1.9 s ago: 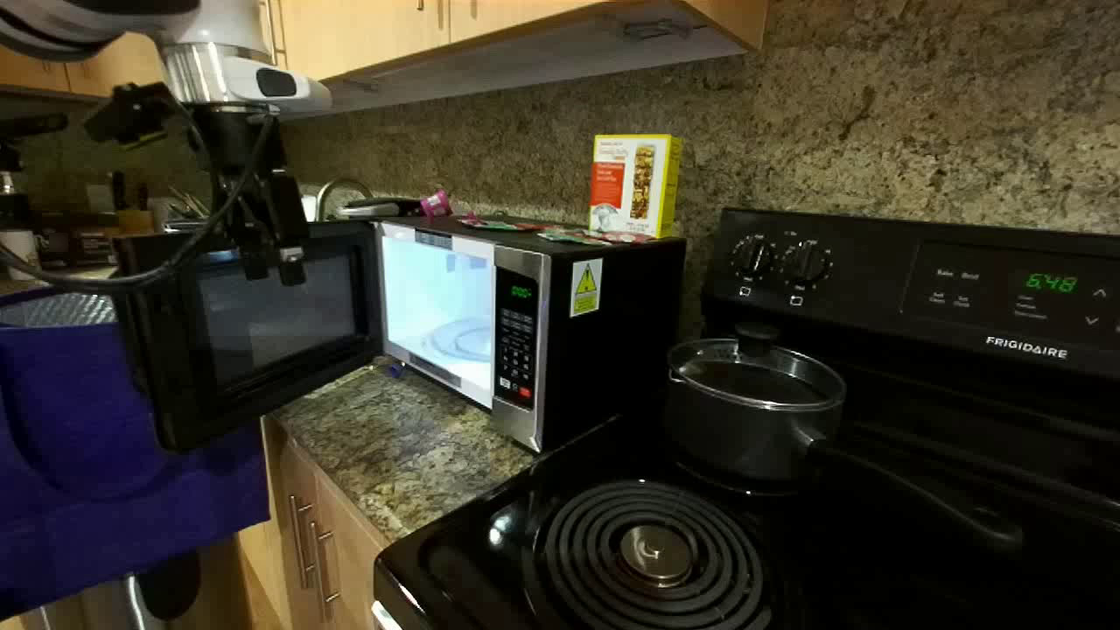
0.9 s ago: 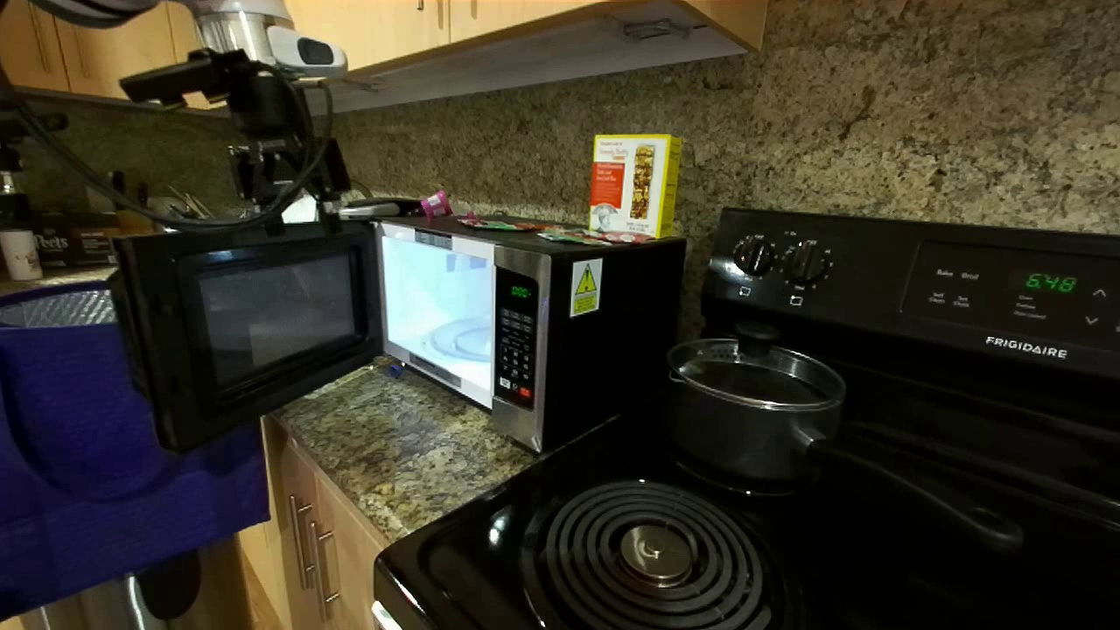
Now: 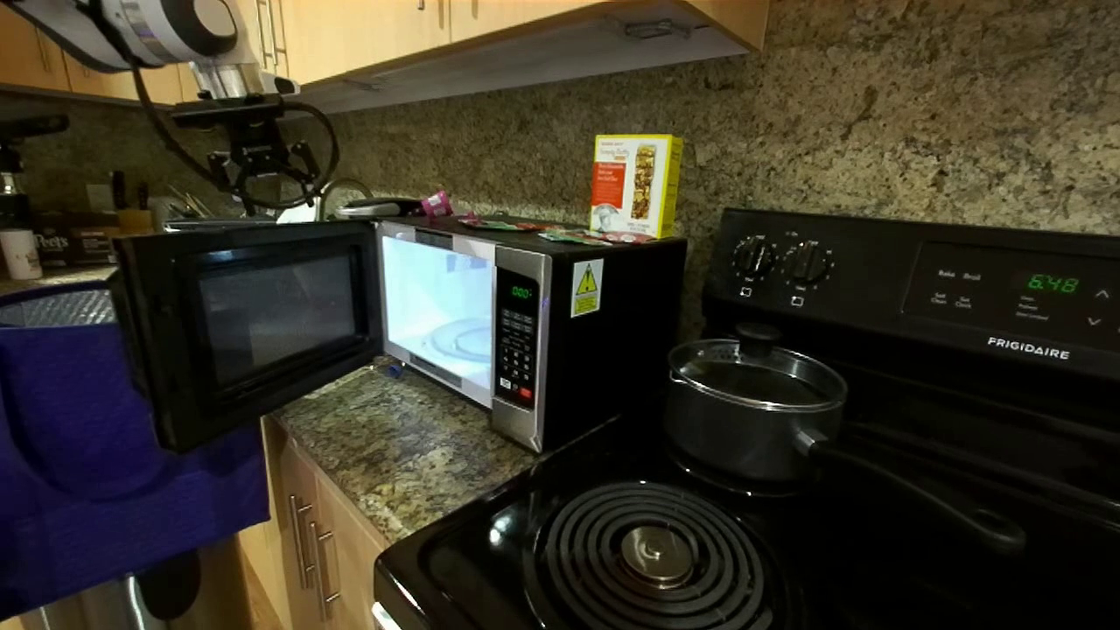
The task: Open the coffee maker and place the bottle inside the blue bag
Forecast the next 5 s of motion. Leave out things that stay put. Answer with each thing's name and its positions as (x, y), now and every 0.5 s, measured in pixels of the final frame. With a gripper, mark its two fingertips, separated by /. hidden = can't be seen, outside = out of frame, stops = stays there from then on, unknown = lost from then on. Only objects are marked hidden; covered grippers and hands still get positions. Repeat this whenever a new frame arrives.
gripper: (311, 207)/(257, 215) (312, 215)/(259, 224) (300, 240)/(252, 253) (302, 236)/(258, 251) (314, 247)/(275, 267) (324, 241)/(290, 265) (348, 219)/(318, 246) (356, 204)/(328, 233) (353, 184)/(327, 215) (369, 159)/(347, 192) (355, 161)/(332, 194)

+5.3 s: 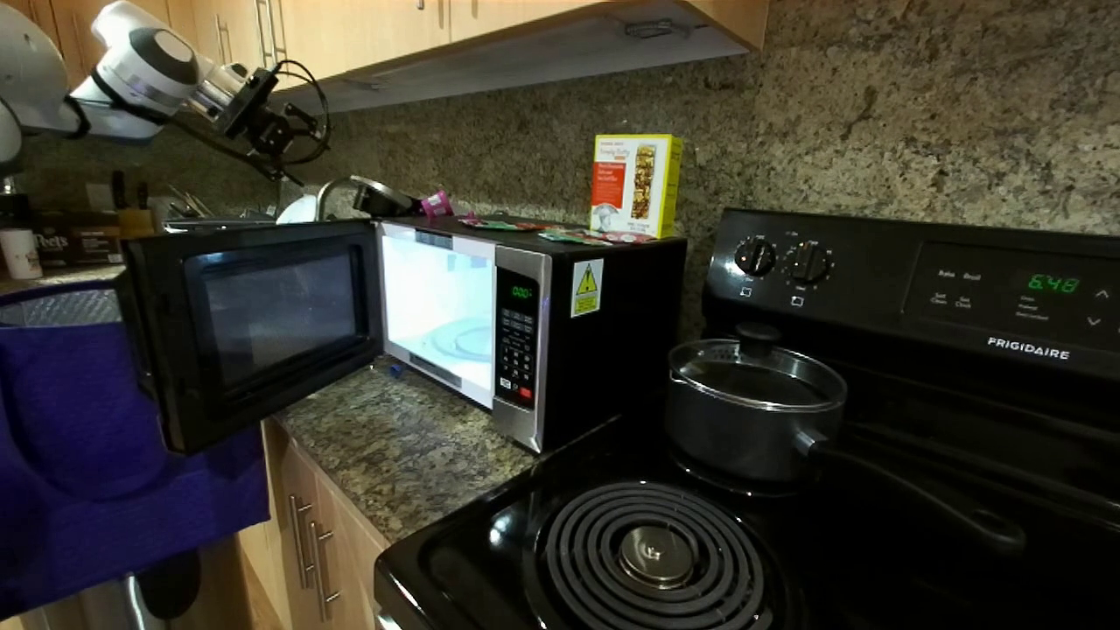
gripper: (328, 151)/(304, 184) (315, 191)/(278, 217) (330, 212)/(289, 232) (345, 196)/(310, 220) (349, 189)/(316, 212) (358, 178)/(330, 206) (365, 174)/(341, 204) (371, 158)/(352, 192) (381, 151)/(363, 185) (395, 92)/(371, 128) (376, 94)/(339, 122)

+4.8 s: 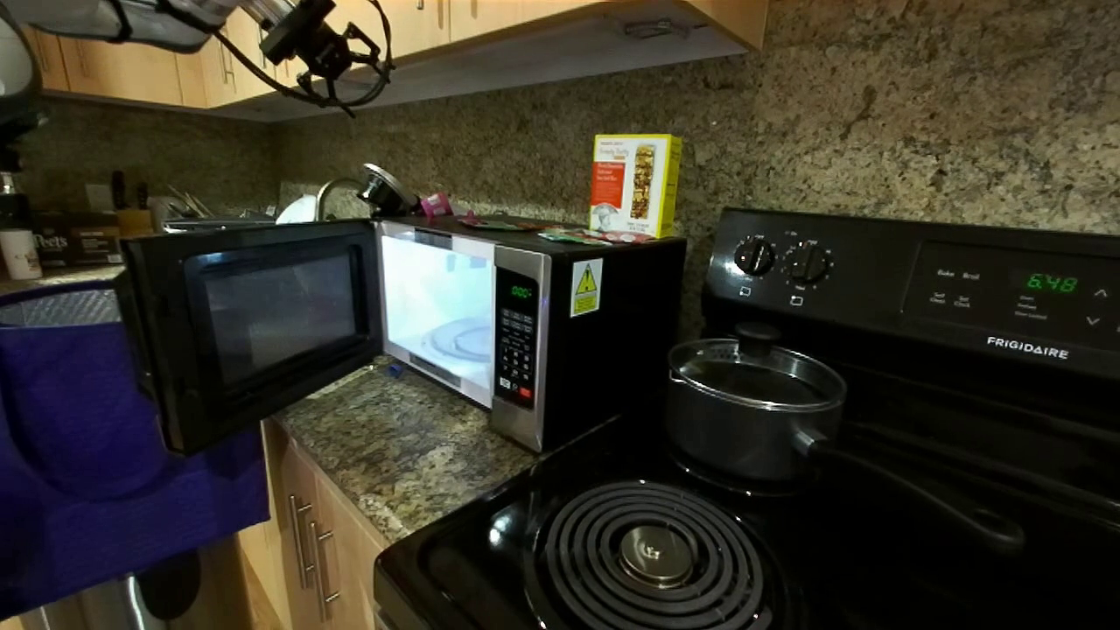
gripper: (389, 84)/(357, 116) (343, 118)/(300, 136) (338, 124)/(293, 140) (337, 120)/(292, 136) (332, 76)/(290, 92) (291, 106)/(246, 108) (290, 114)/(245, 115) (301, 186)/(258, 185) (296, 214)/(248, 209) (296, 222)/(243, 215) (300, 231)/(245, 226)

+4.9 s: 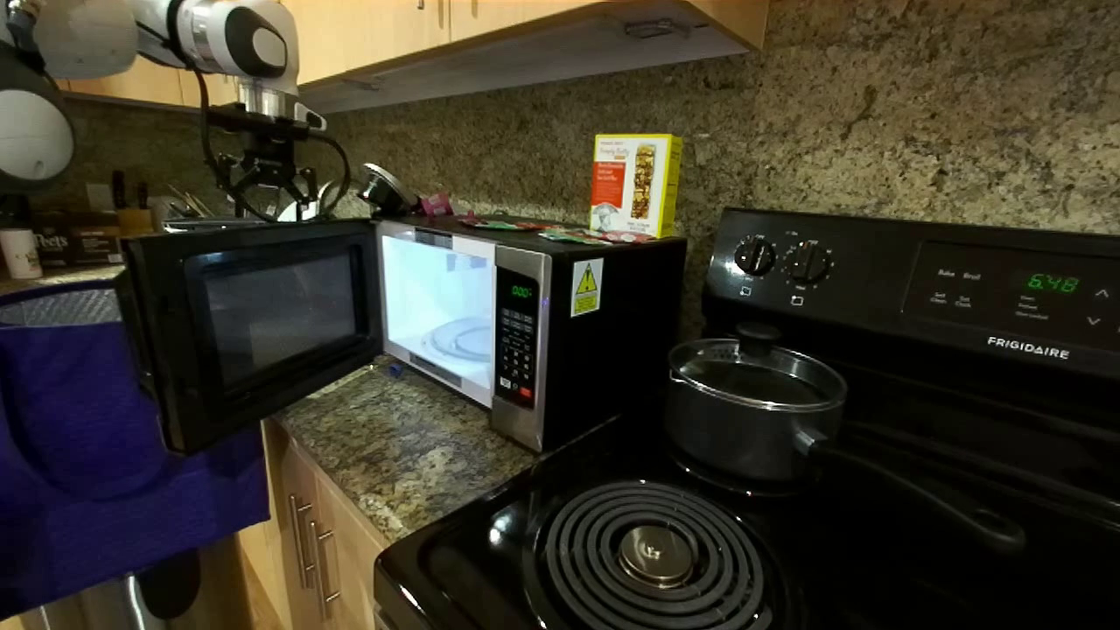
clear plastic bottle with red label: hidden hidden hidden hidden hidden hidden hidden hidden (196, 211) (143, 223) (135, 241)
gripper: (298, 226)/(244, 219) (309, 247)/(254, 244) (326, 237)/(275, 241) (341, 245)/(291, 251) (343, 260)/(303, 265) (334, 265)/(315, 267) (323, 234)/(303, 236) (279, 175)/(257, 176) (212, 145)/(186, 143) (161, 157)/(135, 151) (189, 213)/(168, 205)

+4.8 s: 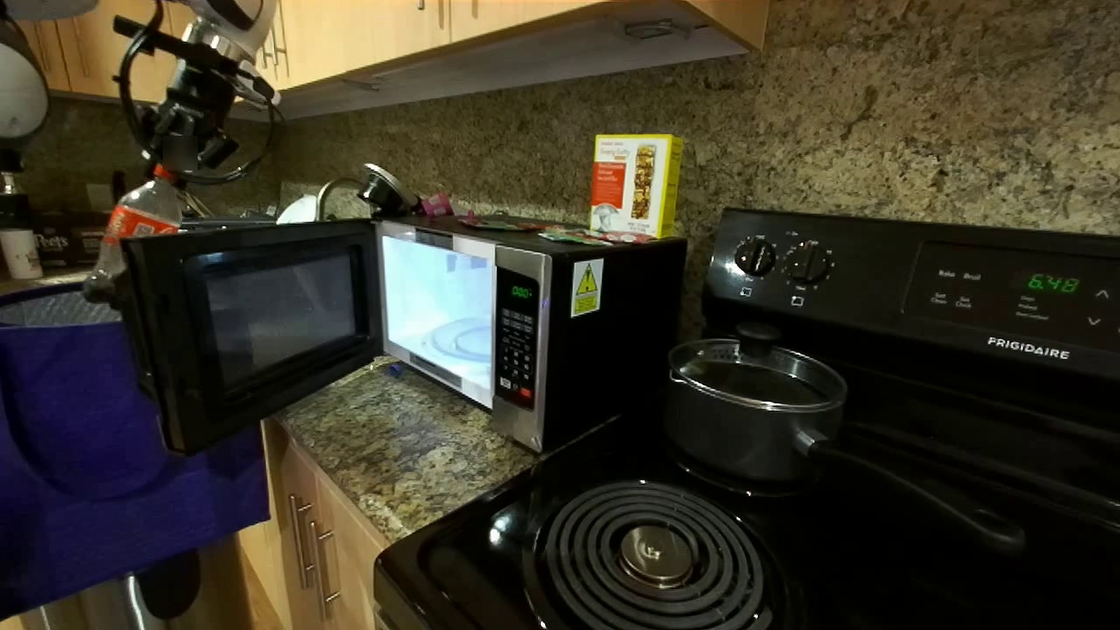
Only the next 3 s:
gripper: (176, 189)/(153, 181) (206, 240)/(186, 232) (228, 258)/(207, 250) (250, 252)/(207, 236) (299, 186)/(256, 172) (344, 114)/(306, 109) (339, 88)/(311, 92)

